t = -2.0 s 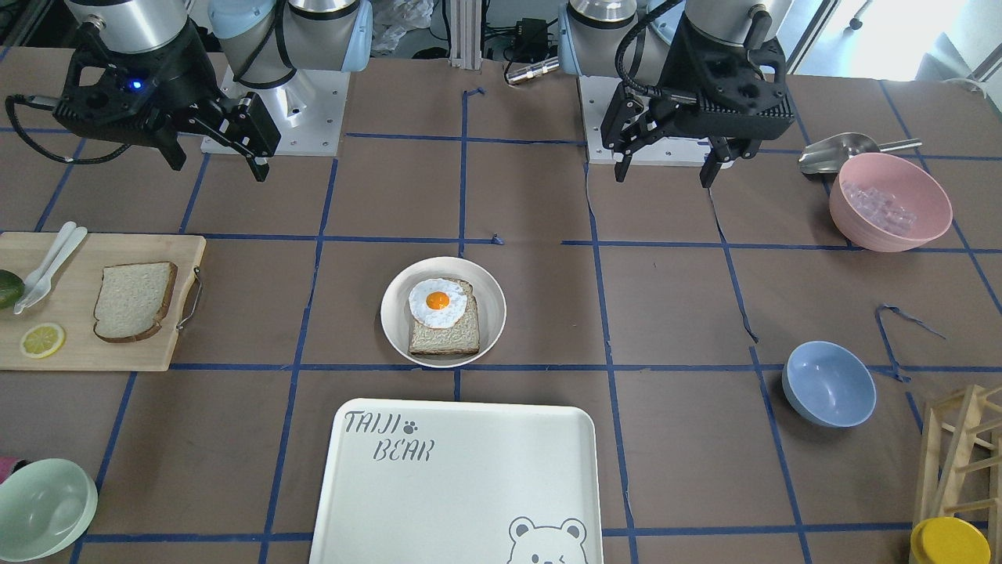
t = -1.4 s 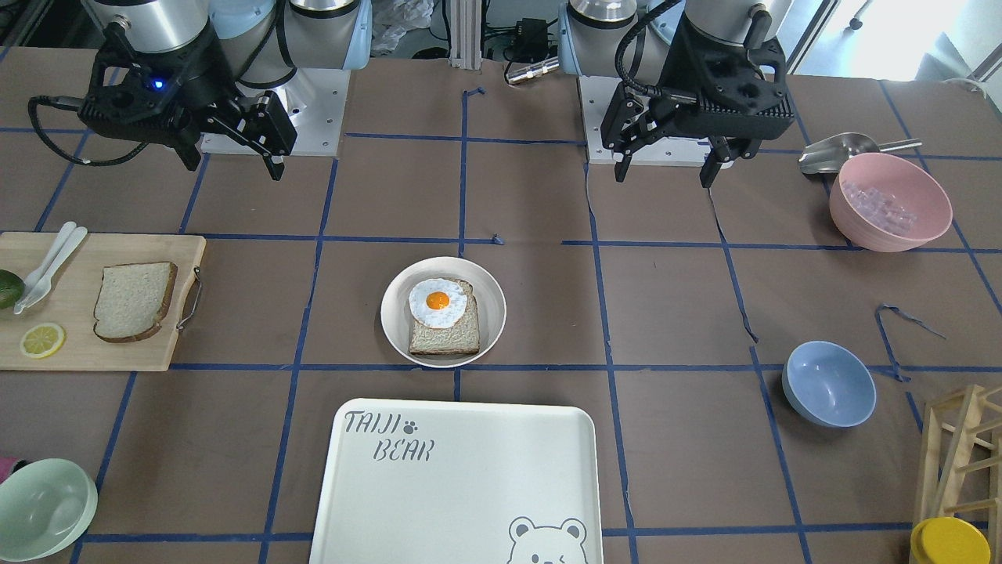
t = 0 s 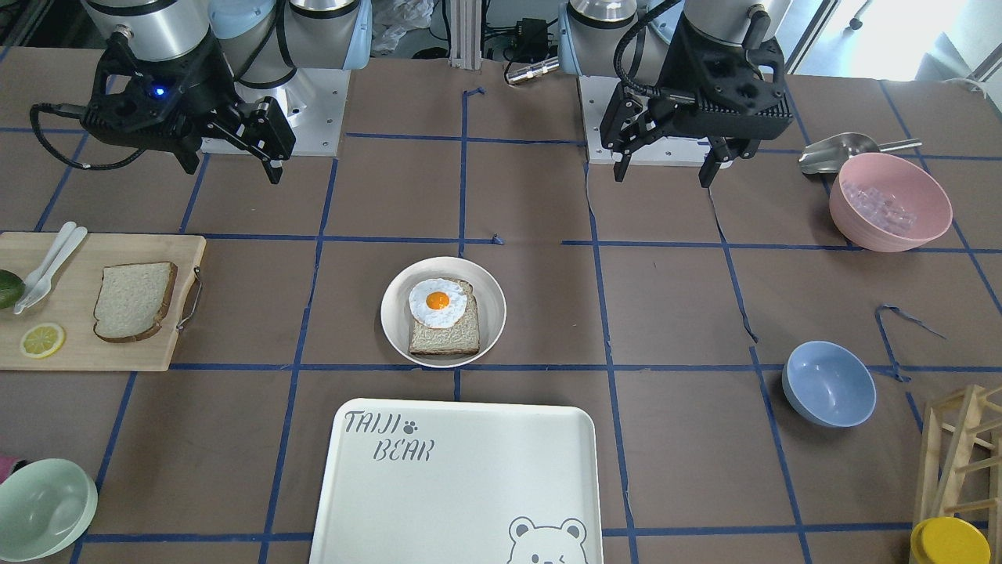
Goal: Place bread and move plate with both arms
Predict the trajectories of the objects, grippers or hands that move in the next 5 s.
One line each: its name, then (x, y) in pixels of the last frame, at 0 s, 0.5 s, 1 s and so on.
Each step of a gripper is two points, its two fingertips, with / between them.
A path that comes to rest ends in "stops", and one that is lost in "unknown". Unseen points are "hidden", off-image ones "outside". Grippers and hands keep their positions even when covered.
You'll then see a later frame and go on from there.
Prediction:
robot's right gripper: (275, 179)/(199, 170) (276, 184)/(200, 175) (273, 195)/(198, 185) (271, 223)/(197, 215) (198, 272)/(127, 256) (176, 310)/(124, 297) (172, 325)/(132, 313) (167, 334)/(130, 321) (165, 331)/(132, 320) (162, 328)/(135, 319) (153, 325)/(146, 322)

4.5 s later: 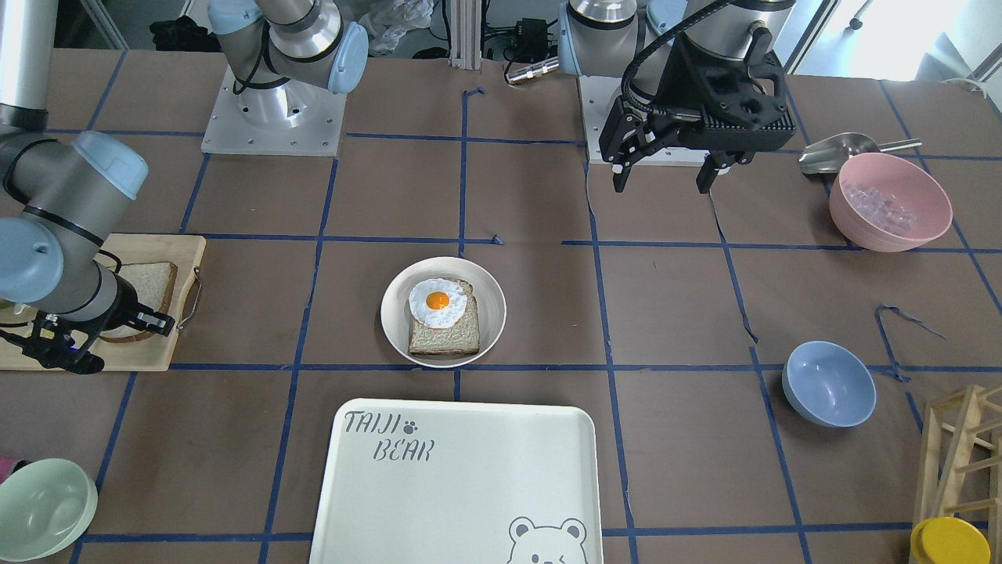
plain bread slice: (135, 301) (132, 299) (130, 298) (132, 293) (134, 288) (164, 283) (227, 275) (349, 259) (404, 255) (407, 262) (410, 270)
robot's right gripper: (162, 328)/(136, 319) (153, 324)/(146, 322) (143, 315)/(140, 314) (138, 297)/(138, 297) (133, 287)/(133, 287) (150, 269)/(149, 269) (240, 253)/(239, 253) (360, 235)/(360, 234) (402, 236)/(401, 236) (408, 250)/(407, 250) (412, 261)/(412, 261)

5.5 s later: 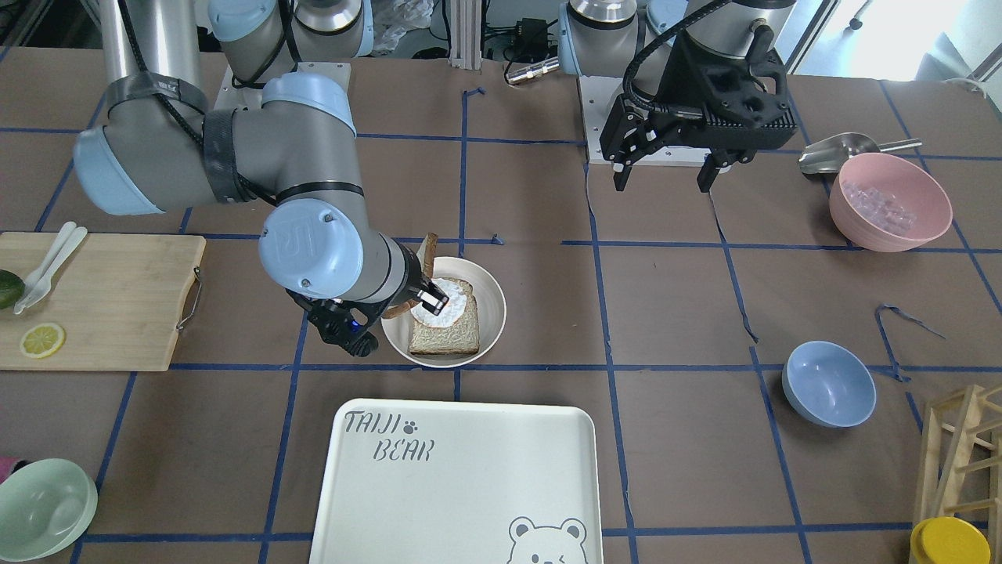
plain bread slice: (413, 277) (425, 290) (437, 302) (446, 312) (446, 312) (446, 312) (446, 312) (446, 312) (450, 310) stops
robot's left gripper: (696, 189)/(620, 188) (695, 189)/(619, 187) (695, 189)/(619, 187) (696, 189)/(620, 187) (694, 189)/(618, 187) (670, 207)/(601, 207) (597, 240)/(541, 246) (551, 261)/(502, 272) (532, 283)/(487, 293) (512, 296)/(495, 300) (504, 300)/(501, 301)
robot's right gripper: (432, 294)/(432, 293) (450, 310)/(449, 309) (464, 312)/(464, 312) (477, 321)/(453, 302) (415, 328)/(362, 300) (280, 284)/(210, 272) (234, 228)/(154, 218) (247, 205)/(164, 196) (268, 201)/(186, 196) (268, 206)/(186, 201) (266, 210)/(183, 206)

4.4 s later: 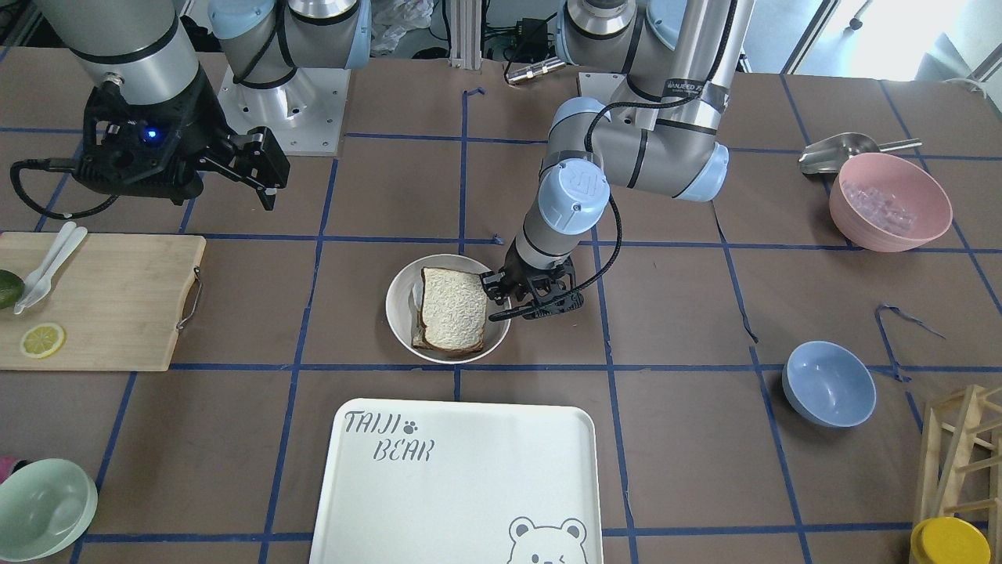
plain bread slice: (453, 309) (454, 314) (454, 342) (455, 386) (455, 433) (454, 485) stops
round white plate: (448, 309) (449, 314) (450, 343) (450, 387) (451, 433) (449, 482) stops
bread slice with fried egg: (448, 313) (449, 319) (450, 347) (450, 392) (451, 438) (449, 490) stops
robot's left gripper: (518, 293)/(491, 299) (505, 299)/(501, 300) (499, 299)/(497, 300) (511, 332)/(509, 332) (516, 414)/(514, 415) (511, 450)/(509, 451) (511, 451)/(509, 452) (532, 449)/(506, 460) (558, 386)/(504, 405) (594, 259)/(534, 274) (654, 180)/(586, 191)

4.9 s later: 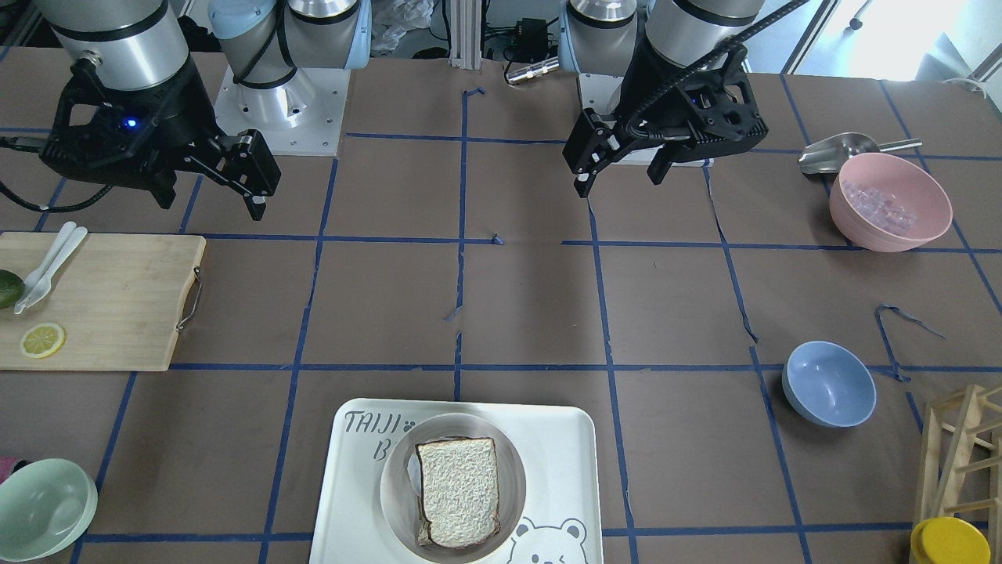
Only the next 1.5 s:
robot's left gripper: (647, 183)/(581, 195) (687, 184)/(612, 182) (680, 202)/(603, 193) (681, 203)/(604, 193)

